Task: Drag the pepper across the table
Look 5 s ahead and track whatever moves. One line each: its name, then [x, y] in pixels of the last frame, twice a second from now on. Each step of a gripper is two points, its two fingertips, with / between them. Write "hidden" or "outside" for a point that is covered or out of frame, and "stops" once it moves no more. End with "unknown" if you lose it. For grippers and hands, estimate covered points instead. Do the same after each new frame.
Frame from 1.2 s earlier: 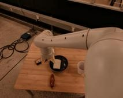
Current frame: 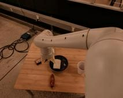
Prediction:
robot's right gripper: [43, 64]/[55, 63] [43, 64]/[55, 63] [43, 64]/[55, 63] [43, 64]/[55, 63] [42, 66]/[54, 64] [44, 71]/[56, 69] [48, 76]/[61, 75] [49, 83]/[60, 81] [49, 85]/[60, 84] [47, 87]/[58, 85] [51, 86]/[54, 86]

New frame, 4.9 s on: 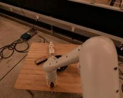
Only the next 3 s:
dark red pepper: [52, 81] [52, 83] [51, 87] [50, 92] [49, 96] hidden hidden
robot's right gripper: [50, 87]/[54, 86] [52, 87]/[53, 87] [52, 92]/[52, 92] [50, 97]/[51, 97] outside outside outside

